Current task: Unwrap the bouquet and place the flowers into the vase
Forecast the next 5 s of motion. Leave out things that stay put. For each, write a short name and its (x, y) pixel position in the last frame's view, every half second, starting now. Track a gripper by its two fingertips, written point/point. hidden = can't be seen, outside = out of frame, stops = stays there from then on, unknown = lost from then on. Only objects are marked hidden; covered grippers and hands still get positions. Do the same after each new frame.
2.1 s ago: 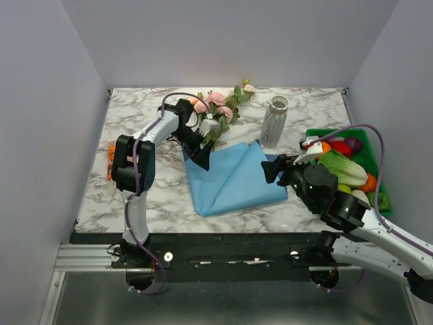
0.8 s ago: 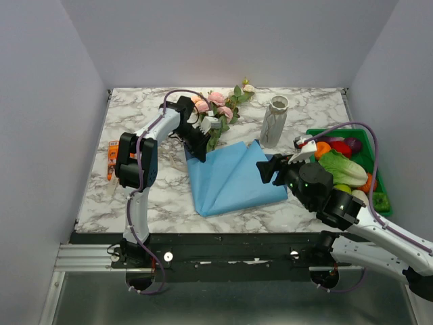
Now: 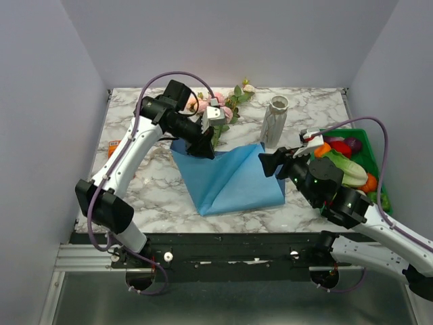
robot's left gripper: (214, 154)/(214, 157) (205, 168)/(207, 183) (203, 150)/(206, 162) (200, 152)/(204, 162) (199, 160)/(202, 167) (200, 164)/(201, 164) (198, 166)/(198, 168) (193, 180)/(193, 182) stops
robot's right gripper: (260, 153)/(277, 150) (262, 145)/(280, 142) (257, 150)/(276, 145) (252, 153)/(270, 148) (252, 153)/(269, 148) (252, 154)/(269, 149) (247, 154)/(265, 148) (239, 166)/(249, 146) (234, 160)/(240, 137) (228, 170)/(230, 148) (225, 166)/(225, 166)

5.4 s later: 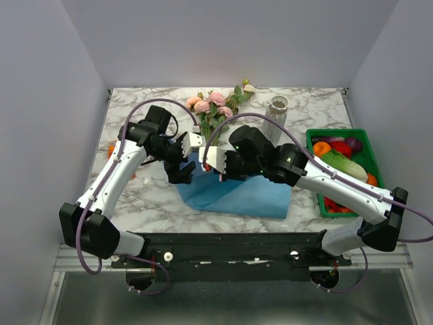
blue wrapping paper: (232, 184) (233, 201) (232, 203) (231, 202) (229, 202) (215, 214) (214, 222) stops
large pink rose stem: (211, 135) (211, 135) (211, 135) (211, 135) (211, 135) (211, 135) (211, 135) (212, 136) (221, 131) (244, 82) (279, 40)
robot's left gripper: (188, 162)/(191, 182) (173, 135)/(183, 156) (166, 134)/(179, 149) (166, 140)/(178, 156) (171, 156)/(176, 173) (154, 148)/(167, 163) (148, 145)/(164, 159) (146, 146)/(163, 160) stops
robot's right gripper: (220, 172)/(220, 172) (202, 213)/(202, 213) (164, 235)/(166, 208) (146, 205)/(156, 177) (209, 152)/(229, 142) (207, 145)/(223, 143) (210, 148)/(218, 147) (213, 154)/(217, 154) (220, 148)/(220, 148) (234, 105)/(234, 105) (295, 37)/(295, 37)

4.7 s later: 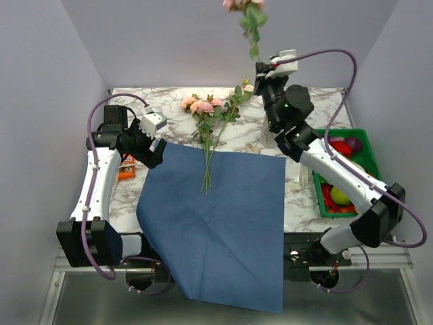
large pink rose stem: (257, 51) (298, 30) (249, 87) (225, 147) (221, 170) (218, 176) (218, 176) (218, 166) (226, 97) (265, 53) (293, 43)
robot's left gripper: (145, 147)/(162, 160) (145, 143)/(161, 156) (149, 128)/(167, 139) (149, 135)/(167, 147) (149, 134)/(166, 148) (148, 136)/(165, 149) (147, 136)/(165, 149) (146, 136)/(164, 150) stops
robot's right gripper: (260, 62)/(260, 62) (295, 36)/(295, 36) (234, 100)/(234, 100) (231, 155)/(231, 155) (225, 179)/(231, 176) (215, 180)/(224, 173) (214, 183)/(221, 177) (217, 178)/(217, 178) (220, 105)/(220, 105) (289, 35)/(289, 35) (290, 40)/(290, 40)

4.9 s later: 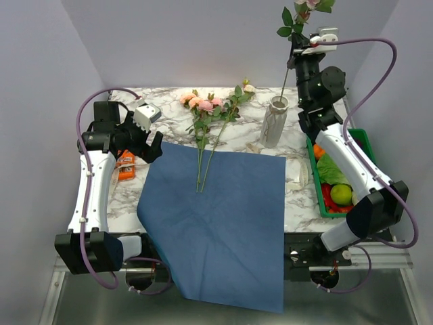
large pink rose stem: (296, 37) (285, 61) (281, 86) stops
cream rose stem: (227, 125) (227, 125) (227, 125) (227, 125) (227, 125) (227, 125) (227, 125) (228, 126) (232, 132) (236, 138) (241, 143)
robot's left gripper: (144, 138)/(162, 152) (143, 138)/(160, 152) (142, 138)/(160, 153) (142, 138)/(160, 153) (141, 138)/(159, 153) (140, 139)/(158, 153) (140, 139)/(158, 153) (143, 147)/(159, 160) (146, 152)/(162, 165) (162, 152)/(176, 167) (172, 156)/(185, 171)
robot's right gripper: (295, 33)/(295, 33) (278, 68)/(282, 68) (265, 83)/(290, 81) (207, 116)/(229, 105) (189, 144)/(201, 139) (202, 131)/(212, 129) (212, 138)/(222, 137) (214, 136)/(223, 135) (217, 140)/(221, 140) (225, 144)/(225, 144) (245, 163)/(245, 163)

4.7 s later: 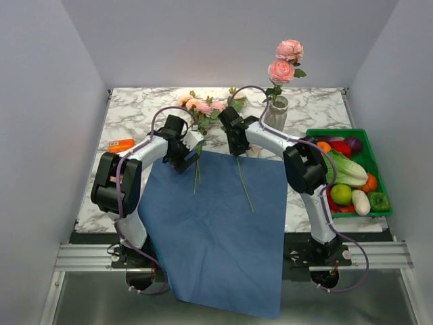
blue wrapping paper: (216, 228) (218, 233) (219, 235) stops
cream rose stem: (238, 141) (244, 146) (246, 148) (245, 147) (239, 133) (231, 112) (257, 67) (299, 34) (316, 37) (309, 63) (287, 81)
small pink rose stem: (202, 140) (202, 144) (202, 145) (202, 145) (200, 146) (197, 149) stops
peach rose stem: (195, 132) (195, 133) (195, 133) (195, 133) (192, 135) (188, 137) stops
robot's left gripper: (170, 155)/(182, 170) (177, 156)/(189, 171) (180, 167)/(189, 183) (175, 156)/(186, 173) (167, 156)/(179, 172) (165, 154)/(178, 170) (160, 154)/(174, 169) (159, 154)/(173, 168) (156, 153)/(170, 167) stops
robot's right gripper: (237, 155)/(237, 155) (240, 161)/(246, 159) (237, 149)/(246, 147) (237, 147)/(245, 145) (238, 144)/(238, 144) (227, 133)/(227, 133) (248, 78)/(248, 78) (314, 16)/(314, 16) (313, 34)/(313, 34) (289, 50)/(317, 55) (276, 78)/(301, 81)

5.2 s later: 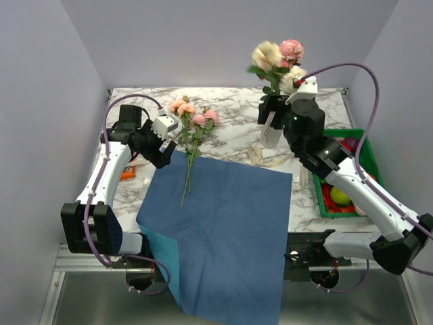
cream rose stem: (275, 87) (260, 73) (261, 82) (262, 91) stops
small pink rose stem: (195, 150) (195, 150) (195, 150) (195, 150) (195, 150) (194, 150) (194, 150) (195, 151) (201, 153) (208, 155) (202, 122)
robot's left gripper: (154, 147)/(170, 162) (153, 147)/(168, 161) (149, 149)/(165, 162) (146, 150)/(162, 163) (145, 150)/(161, 164) (144, 150)/(160, 164) (143, 150)/(159, 164) stops
robot's right gripper: (262, 104)/(285, 106) (244, 153)/(263, 152) (201, 160)/(216, 157) (189, 154)/(197, 153) (194, 155)/(202, 154) (192, 157)/(202, 156) (185, 146)/(195, 146) (191, 154)/(198, 153) (207, 162)/(208, 162) (210, 163)/(210, 163) (202, 130)/(202, 130)

